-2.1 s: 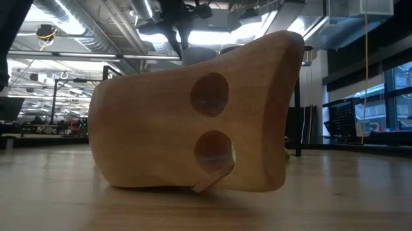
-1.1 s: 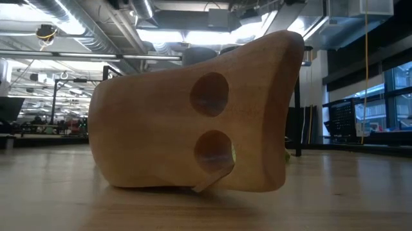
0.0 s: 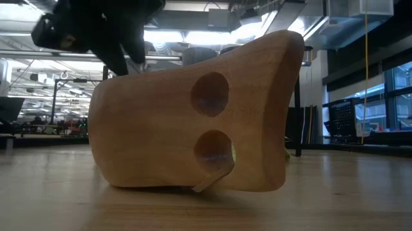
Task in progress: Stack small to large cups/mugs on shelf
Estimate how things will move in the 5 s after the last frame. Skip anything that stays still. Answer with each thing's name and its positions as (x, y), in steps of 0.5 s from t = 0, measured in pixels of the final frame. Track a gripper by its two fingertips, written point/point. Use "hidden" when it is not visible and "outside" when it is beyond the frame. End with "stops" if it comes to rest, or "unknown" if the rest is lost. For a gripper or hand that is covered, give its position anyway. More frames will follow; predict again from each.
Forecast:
wooden cup with two-hole handle: (192, 122) (192, 122) (189, 123) (156, 56) (139, 19) (151, 41) (150, 60) (148, 67) stops
robot's left gripper: (123, 74)/(136, 63) (126, 104)/(138, 96) (123, 130)/(133, 124) (142, 77)/(143, 75) (150, 23)/(150, 22) (148, 54)/(148, 53) (154, 65)/(154, 65) (153, 75)/(153, 75) (154, 75)/(154, 75) (163, 50)/(163, 48) outside
robot's right gripper: outside outside outside/(282, 4) (269, 2)/(279, 11) (268, 4)/(277, 12) (268, 3)/(278, 12) (267, 3)/(277, 12) (266, 2)/(277, 11) (266, 3)/(277, 11) (266, 7)/(276, 15) outside

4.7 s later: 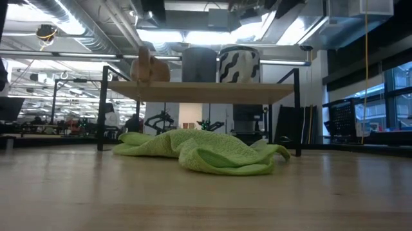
robot's left gripper: (164, 24)/(164, 20) outside outside outside outside outside (74, 21)/(68, 15) (64, 51)/(56, 46) (70, 67)/(63, 64) stops
robot's right gripper: (266, 8)/(275, 15) outside outside outside outside outside outside outside (398, 7)/(377, 15) stops

